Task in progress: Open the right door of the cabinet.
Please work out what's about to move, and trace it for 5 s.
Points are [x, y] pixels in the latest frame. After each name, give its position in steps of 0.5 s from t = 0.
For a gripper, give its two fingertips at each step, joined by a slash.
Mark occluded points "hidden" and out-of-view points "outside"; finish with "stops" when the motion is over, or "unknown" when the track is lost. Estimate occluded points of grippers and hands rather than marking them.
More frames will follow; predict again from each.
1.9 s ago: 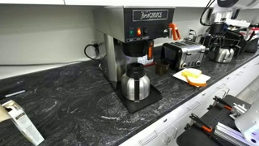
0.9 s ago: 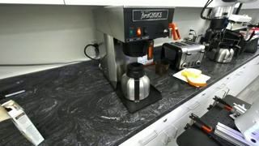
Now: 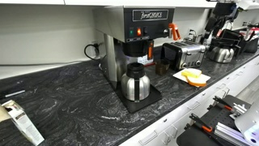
black robot gripper: [206, 36]/[214, 37] [202, 16]/[209, 17] [200, 12]/[206, 13] [197, 5]/[202, 6] outside outside outside outside outside outside outside

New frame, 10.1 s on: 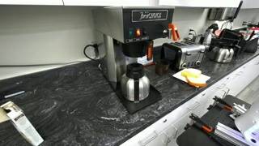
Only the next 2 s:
white cabinet door: [176, 3] [177, 3] [179, 3] [183, 3] [186, 2]

